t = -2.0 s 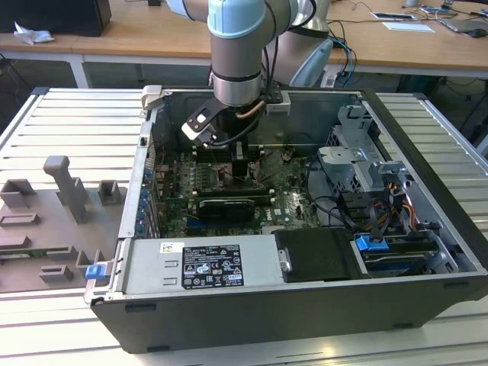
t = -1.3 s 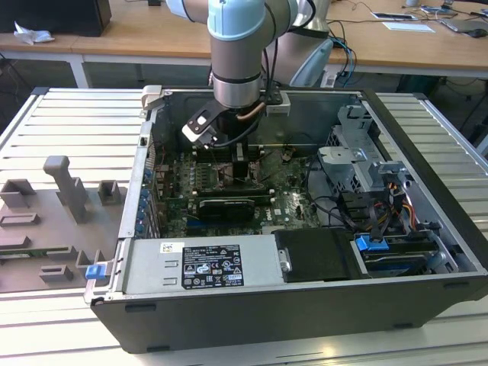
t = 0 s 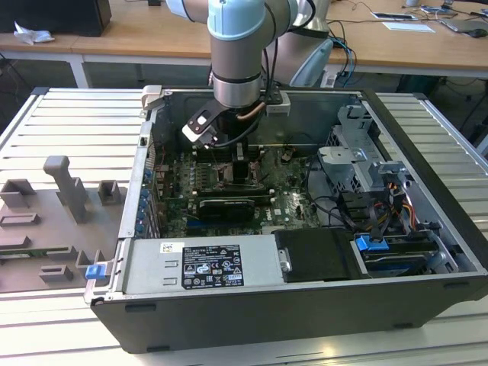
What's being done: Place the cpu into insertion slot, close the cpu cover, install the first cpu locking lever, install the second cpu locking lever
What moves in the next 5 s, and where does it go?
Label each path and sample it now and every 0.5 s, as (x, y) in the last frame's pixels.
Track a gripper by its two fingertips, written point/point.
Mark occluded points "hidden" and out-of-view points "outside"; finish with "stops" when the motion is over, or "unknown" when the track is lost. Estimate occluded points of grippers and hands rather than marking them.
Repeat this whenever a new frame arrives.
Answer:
gripper: (240, 186)/(238, 168) (240, 184)/(238, 169) (240, 184)/(238, 169) (241, 184)/(238, 169) (241, 184)/(238, 169) (241, 185)/(238, 169) (241, 185)/(238, 168) (242, 182)/(238, 165) (240, 176)/(239, 170) (240, 172)/(240, 172) (240, 170)/(240, 170)

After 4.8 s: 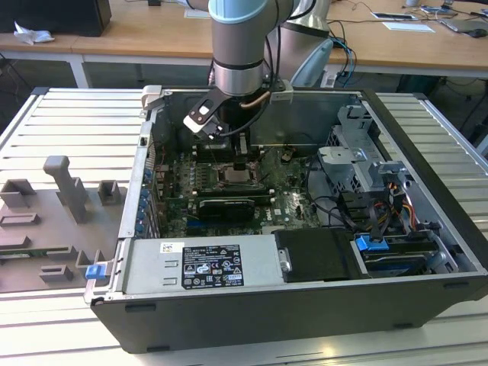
gripper: (240, 172)/(240, 171) (242, 170)/(242, 170) (243, 170)/(243, 169) (243, 168)/(243, 168) (244, 167)/(244, 167) (246, 167)/(246, 166) (247, 165)/(247, 165) (252, 164)/(252, 164) (252, 161)/(252, 161) (254, 159)/(254, 159) (258, 158)/(258, 158)

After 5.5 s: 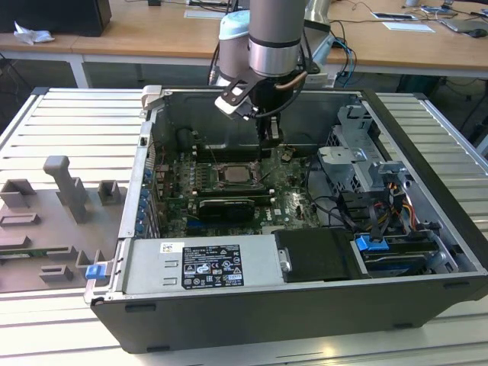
gripper: (264, 158)/(264, 158) (268, 156)/(267, 156) (271, 154)/(271, 154) (276, 154)/(276, 154) (280, 154)/(280, 154) (284, 154)/(284, 154) (287, 155)/(287, 155) (283, 158)/(283, 158) (279, 159)/(279, 158) stops

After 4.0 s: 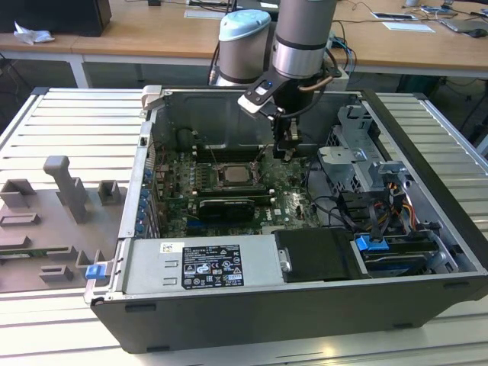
metal CPU socket cover: (258, 163) (258, 163) (257, 163) (256, 163) (255, 162) (251, 163) (246, 163) (242, 168) (239, 172) stops
gripper: (279, 159)/(279, 158) (278, 159)/(278, 158) (275, 159)/(275, 158) (272, 159)/(272, 159) (269, 159)/(269, 159) (266, 159)/(266, 159) (263, 160)/(263, 159) (259, 161)/(259, 161) (249, 167)/(248, 167) (243, 169)/(243, 169) (235, 172)/(235, 172)

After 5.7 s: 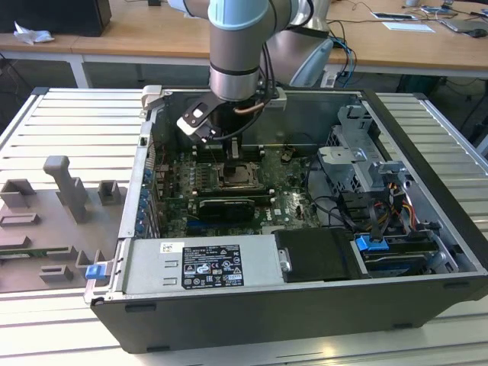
gripper: (230, 174)/(230, 174) (230, 175)/(230, 175) (231, 176)/(231, 176) (233, 176)/(233, 176) (234, 172)/(234, 172) (237, 172)/(237, 172) (238, 172)/(238, 172) (238, 171)/(238, 171) (238, 170)/(238, 170) stops

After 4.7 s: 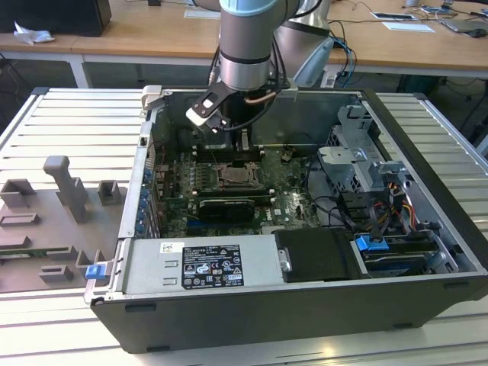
gripper: (239, 168)/(239, 168) (239, 166)/(239, 165) (239, 162)/(239, 161) (240, 154)/(240, 154) stops

